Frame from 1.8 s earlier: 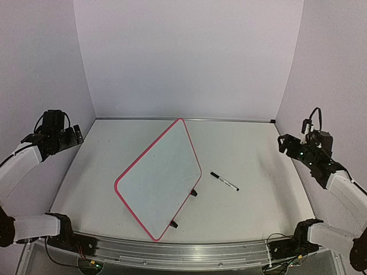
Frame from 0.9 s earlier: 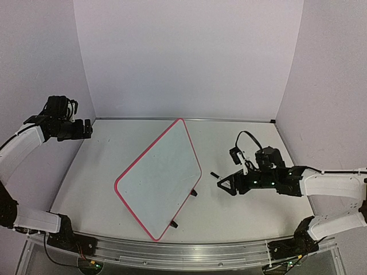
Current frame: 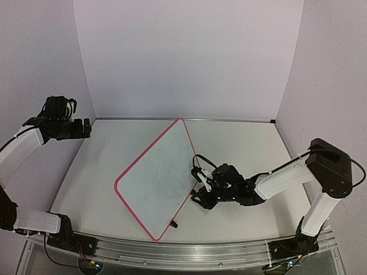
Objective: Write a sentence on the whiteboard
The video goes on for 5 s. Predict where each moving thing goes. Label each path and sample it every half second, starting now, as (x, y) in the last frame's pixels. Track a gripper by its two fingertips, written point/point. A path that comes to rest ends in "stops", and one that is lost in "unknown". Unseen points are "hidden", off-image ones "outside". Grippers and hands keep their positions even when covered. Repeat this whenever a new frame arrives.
red-framed whiteboard: (162, 179) (162, 179) (161, 171) (170, 160) (175, 153) stops
black marker cap: hidden hidden hidden hidden hidden hidden hidden (215, 175) (215, 175) (217, 174) (225, 169)
right gripper: (191, 199)/(194, 194) (190, 197)/(194, 191) (191, 195)/(194, 190) (195, 188)/(198, 185) (194, 185)/(198, 181) (197, 183)/(201, 179) (210, 182)/(214, 178) (226, 184)/(230, 179) (227, 186)/(230, 182) (227, 186)/(229, 183) (231, 181)/(233, 179)

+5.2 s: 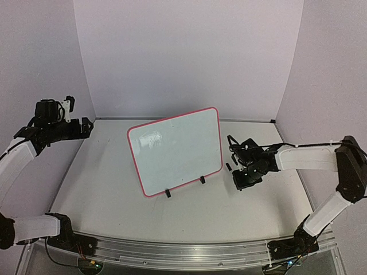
white marker pen: (235, 178) (222, 158) (193, 151) (192, 147) (190, 144) (192, 135) (195, 124) (196, 120) stops
black marker cap: (229, 167) (211, 143) (178, 136) (177, 132) (176, 129) (175, 122) (175, 114) (175, 110) stops
left gripper: (93, 126)/(92, 124) (125, 103)/(124, 100) (169, 116)/(169, 113) (174, 119)/(173, 117) (178, 123)/(178, 120) (178, 117)/(177, 115) (177, 109)/(176, 107) (176, 106)/(175, 104) stops
right gripper: (233, 179)/(236, 178) (226, 167)/(228, 164) (200, 161)/(201, 158) (197, 157)/(199, 154) (195, 152)/(196, 150) (194, 147)/(195, 144) (193, 140)/(194, 137) (196, 124)/(198, 121) (193, 120)/(195, 117) (194, 119)/(196, 116) (196, 119)/(198, 117)

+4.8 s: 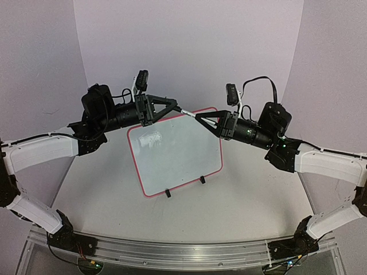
white marker pen: (198, 117) (200, 120) (210, 117) (224, 117) (237, 125) (234, 131) (232, 132) (227, 132) (207, 134) (183, 135) (167, 135)
black marker cap: (175, 108) (178, 113) (151, 99) (125, 105) (111, 154) (116, 177) (122, 186) (122, 191) stops
left gripper: (177, 104)/(175, 102) (179, 109)/(178, 107) (153, 96)/(152, 94) (127, 102)/(126, 100) (112, 151)/(110, 150) (117, 173)/(114, 171) (119, 174)/(115, 170) (121, 151)/(119, 148) (129, 132)/(127, 129) (134, 136)/(132, 133) (132, 138)/(131, 136)
right gripper: (195, 118)/(196, 115) (198, 121)/(200, 118) (210, 118)/(211, 115) (224, 118)/(225, 115) (236, 126)/(237, 123) (232, 133)/(234, 130) (230, 134)/(232, 131) (225, 133)/(227, 131) (206, 135)/(207, 132) (182, 137)/(183, 134) (166, 136)/(167, 133)

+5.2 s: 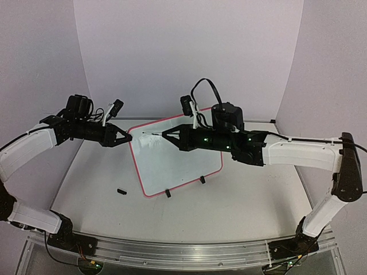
white marker pen: (163, 135) (154, 136) (153, 137) (153, 137) (154, 137) (155, 137) (160, 135) (169, 133) (175, 132) (177, 142) (178, 147)
left gripper: (132, 139)/(131, 136) (131, 139)/(130, 137) (131, 139)/(130, 137) (131, 139)/(130, 137) (131, 139)/(130, 137) (131, 139)/(130, 137) (130, 134)/(129, 132) (127, 125)/(126, 123) (142, 131)/(141, 128) (163, 148)/(162, 143) (169, 154)/(168, 150)
right gripper: (162, 136)/(162, 133) (153, 136)/(154, 134) (152, 137)/(153, 135) (151, 138)/(153, 136) (152, 138)/(154, 135) (154, 138)/(155, 135) (159, 136)/(160, 134) (168, 134)/(169, 132) (175, 133)/(176, 130) (178, 143)/(179, 140) (177, 147)/(178, 145)

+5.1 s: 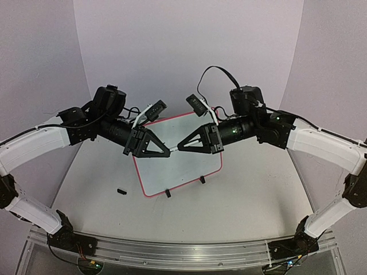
white marker pen: (178, 148) (176, 148) (175, 148) (176, 147) (189, 136) (177, 138) (172, 143) (171, 141) (169, 138) (159, 136) (152, 137)
left gripper: (170, 155)/(169, 151) (171, 155)/(170, 151) (173, 155)/(173, 152) (172, 154)/(171, 149) (142, 132)/(141, 128) (130, 139)/(128, 135) (133, 141)/(131, 138) (134, 142)/(133, 139) stops
right gripper: (177, 148)/(178, 146) (173, 151)/(174, 148) (173, 151)/(173, 148) (173, 149)/(173, 146) (184, 138)/(185, 135) (172, 140)/(172, 137) (167, 144)/(168, 141) (167, 142)/(168, 139) (164, 139)/(165, 136) (155, 137)/(155, 135) (148, 137)/(149, 135)

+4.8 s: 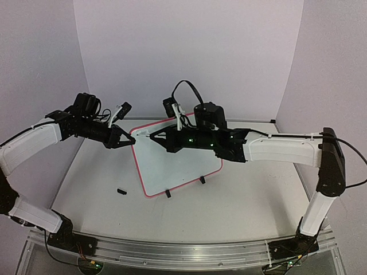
white marker pen: (153, 136) (151, 137) (157, 136) (155, 137) (153, 137) (152, 140) (154, 146) (155, 150) (155, 145) stops
right gripper: (149, 137)/(150, 135) (146, 138)/(147, 136) (153, 137)/(154, 135) (151, 137)/(152, 135) (149, 138)/(149, 136) (148, 140)/(148, 138) (149, 147)/(150, 145) (150, 151)/(151, 148) (150, 146)/(151, 143) stops

